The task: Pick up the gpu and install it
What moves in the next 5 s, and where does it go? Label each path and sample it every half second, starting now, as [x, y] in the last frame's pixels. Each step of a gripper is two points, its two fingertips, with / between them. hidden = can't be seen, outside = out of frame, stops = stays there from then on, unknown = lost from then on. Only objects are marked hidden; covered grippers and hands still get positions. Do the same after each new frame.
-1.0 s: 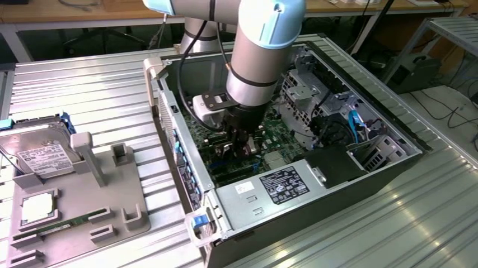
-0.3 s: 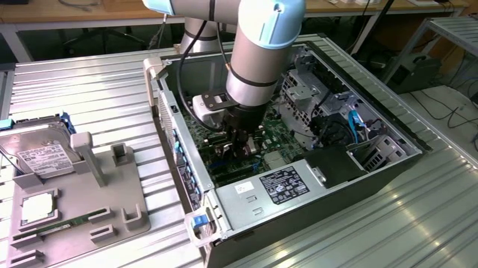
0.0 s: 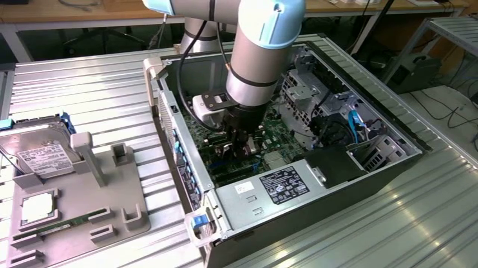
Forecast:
gripper: [229, 151]/[232, 158] [228, 152]/[232, 159] [228, 152]/[232, 159] [228, 152]/[232, 159] [228, 152]/[232, 159] [228, 150]/[232, 160] [228, 147]/[233, 157] [229, 141]/[234, 151] [230, 136]/[235, 145] [231, 136]/[235, 145] [233, 140]/[233, 141]

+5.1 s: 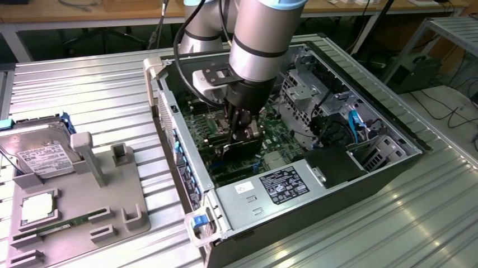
gripper: [233, 140]/[233, 141] [233, 140]/[233, 141] [233, 140]/[233, 141] [230, 141]/[230, 141] [221, 143]/[221, 143] [213, 143]/[213, 143] [211, 142]/[211, 143] [207, 142]/[207, 143] [199, 142]/[199, 142] [194, 141]/[194, 141] [194, 140]/[194, 141]

